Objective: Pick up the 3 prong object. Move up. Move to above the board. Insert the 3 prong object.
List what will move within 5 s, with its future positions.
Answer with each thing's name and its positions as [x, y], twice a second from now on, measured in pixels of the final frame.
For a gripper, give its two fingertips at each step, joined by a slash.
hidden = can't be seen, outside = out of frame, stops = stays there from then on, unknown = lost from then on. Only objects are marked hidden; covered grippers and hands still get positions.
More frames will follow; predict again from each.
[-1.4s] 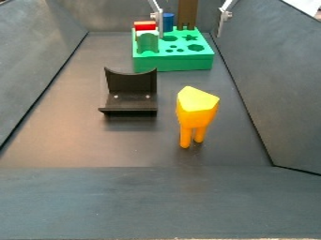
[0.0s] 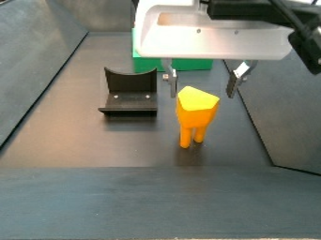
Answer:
orange three-prong object: [196, 113] [196, 113] [196, 113] [195, 113] [195, 110] [195, 101] [196, 92] [206, 72] [219, 38] [232, 4] [221, 5]
gripper: [176, 94]/[225, 94] [178, 107]/[225, 107] [173, 114]/[218, 113] [185, 114]/[205, 113] [184, 111]/[204, 111] [182, 111]/[202, 110] [185, 92]/[206, 92] [192, 72]/[217, 74] [202, 41]/[231, 43] outside outside

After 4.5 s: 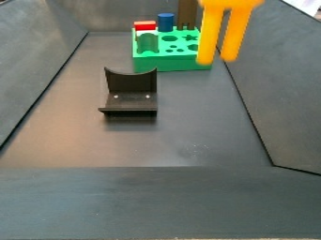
orange three-prong object: [232, 4] [221, 5] [202, 2] hidden hidden hidden hidden [187, 6] [182, 18] [177, 26] [182, 34]
gripper: outside outside outside outside outside outside outside outside [177, 14]/[191, 14] [169, 21]/[182, 22] [175, 34]/[188, 35]

